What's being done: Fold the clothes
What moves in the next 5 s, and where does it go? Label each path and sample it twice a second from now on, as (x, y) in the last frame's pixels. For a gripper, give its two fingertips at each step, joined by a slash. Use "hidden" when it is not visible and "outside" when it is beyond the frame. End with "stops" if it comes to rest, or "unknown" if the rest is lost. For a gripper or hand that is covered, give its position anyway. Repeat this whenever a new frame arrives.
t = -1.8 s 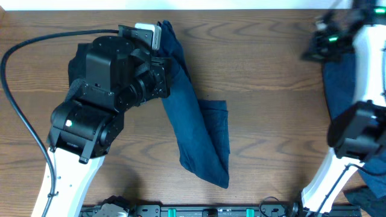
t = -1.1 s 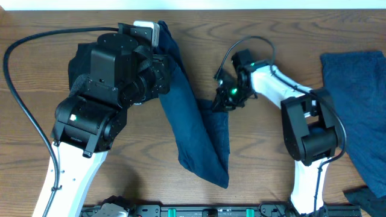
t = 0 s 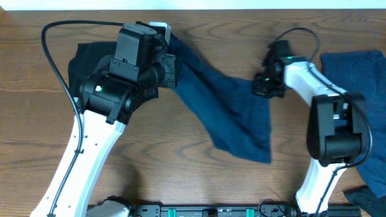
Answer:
navy blue shorts: (226, 102) (244, 107) (237, 113) (229, 116) stops
robot's left gripper: (173, 60)/(174, 60) (177, 82)/(178, 82) (162, 117)/(176, 118) (164, 113)/(175, 113) (169, 88)/(188, 89) (168, 88)/(187, 90) (168, 88)/(187, 90) (168, 88)/(187, 90) (155, 85)/(177, 86) (154, 82)/(173, 83) (161, 88)/(178, 89)
robot's right gripper: (261, 93)/(261, 93) (287, 86)/(287, 86) (286, 86)/(286, 86) (286, 84)/(289, 85) (284, 72)/(299, 74) (288, 82)/(300, 84) (281, 78)/(290, 80) (284, 81)/(284, 81) stops

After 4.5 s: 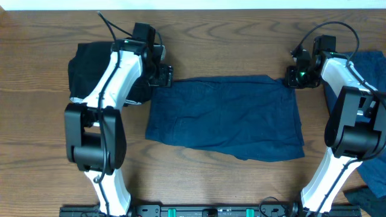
navy blue shorts: (229, 116) (229, 116) (229, 117) (229, 116) (226, 109) (219, 124) (210, 131) (218, 129) (220, 126) stops
robot's left gripper: (154, 82)/(173, 83) (161, 88)/(178, 89) (166, 86)/(175, 86) (171, 85)/(171, 85) (166, 80)/(167, 81) (164, 94)/(165, 94) (158, 97)/(159, 97) (161, 100)/(162, 100) stops
robot's right gripper: (284, 82)/(284, 82) (284, 82)/(284, 82) (284, 82)/(284, 82) (281, 85)/(281, 85) (290, 75)/(290, 75) (275, 102)/(275, 102) (272, 107)/(272, 107) (282, 87)/(282, 87) (281, 82)/(291, 83) (286, 82)/(293, 85) (279, 90)/(282, 93)

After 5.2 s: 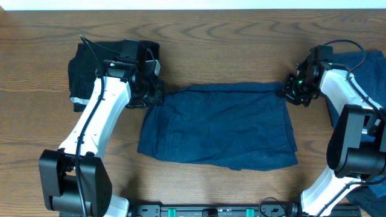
navy blue shorts: (220, 126) (220, 126) (219, 126) (219, 127) (217, 132) (218, 139) (225, 145) (228, 146) (228, 146) (226, 146) (225, 145)
robot's left gripper: (162, 99)/(163, 99) (162, 99)/(163, 99) (162, 99)/(163, 99) (161, 98)/(162, 98) (158, 114)/(159, 113) (163, 138)/(164, 138) (176, 147)/(177, 147) (190, 159)/(192, 160) (185, 162)/(199, 166) (174, 162)/(190, 165) (180, 171)/(196, 176)
robot's right gripper: (277, 94)/(282, 98) (279, 95)/(282, 97) (280, 95)/(280, 95) (274, 97)/(274, 97) (272, 126)/(272, 126) (276, 147)/(276, 147) stops

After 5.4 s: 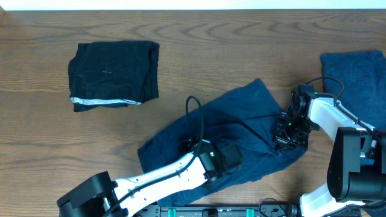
navy blue shorts: (223, 144) (223, 144) (224, 144) (224, 138) (225, 123) (228, 105) (232, 87) (232, 92) (232, 102) (229, 116) (228, 120)
robot's left gripper: (183, 174)/(199, 179) (183, 167)/(184, 167) (179, 159)/(180, 159) (185, 157)/(185, 157) (191, 114)/(191, 114) (198, 90)/(199, 90) (192, 78)/(192, 78) (172, 92)/(173, 92) (159, 146)/(159, 146) (145, 176)/(169, 172) (150, 145)/(178, 141)
robot's right gripper: (277, 148)/(277, 148) (277, 148)/(277, 148) (275, 143)/(275, 143) (274, 141)/(274, 141) (271, 130)/(271, 130) (276, 104)/(276, 104) (281, 88)/(281, 88) (302, 105)/(302, 105) (295, 148)/(295, 148) (285, 153)/(298, 163) (300, 119)/(309, 123)

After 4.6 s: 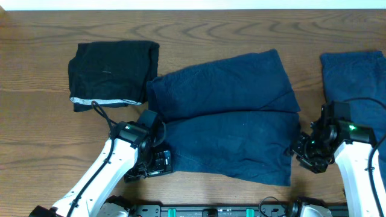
robot's left gripper: (144, 178)/(171, 173) (149, 140)/(177, 136) (143, 120)/(164, 118) (160, 110)/(164, 110) (170, 102)/(171, 102) (178, 84)/(179, 84) (174, 72)/(179, 72) (156, 100)/(168, 100) (154, 106)/(168, 106) (151, 128)/(164, 127) (149, 132)/(167, 132)
robot's right gripper: (285, 151)/(300, 161) (299, 119)/(309, 123) (290, 106)/(299, 111) (279, 109)/(281, 109) (284, 109)/(285, 109) (288, 102)/(291, 103) (285, 92)/(298, 98) (297, 111)/(312, 120) (294, 127)/(308, 138) (292, 131)/(304, 142) (292, 131)/(304, 141)

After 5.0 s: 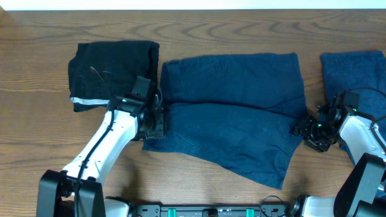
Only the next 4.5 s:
navy blue shorts: (233, 113) (233, 115) (232, 119) (231, 122) (231, 122) (231, 122) (238, 113) (241, 102) (237, 109) (236, 109)
robot's left gripper: (149, 132)/(167, 132) (157, 142)/(158, 142) (161, 159)/(161, 159) (160, 165)/(160, 165) (159, 166)/(160, 166) (159, 166)/(160, 166) (166, 143)/(166, 143) (170, 132)/(170, 132) (160, 154)/(168, 153) (155, 142)/(174, 141)
robot's right gripper: (292, 131)/(304, 141) (292, 131)/(304, 141) (290, 133)/(304, 144) (298, 115)/(312, 126) (297, 119)/(306, 127) (298, 122)/(298, 122) (313, 112)/(313, 112) (312, 104)/(312, 104) (309, 110)/(325, 125) (287, 122)/(300, 132)

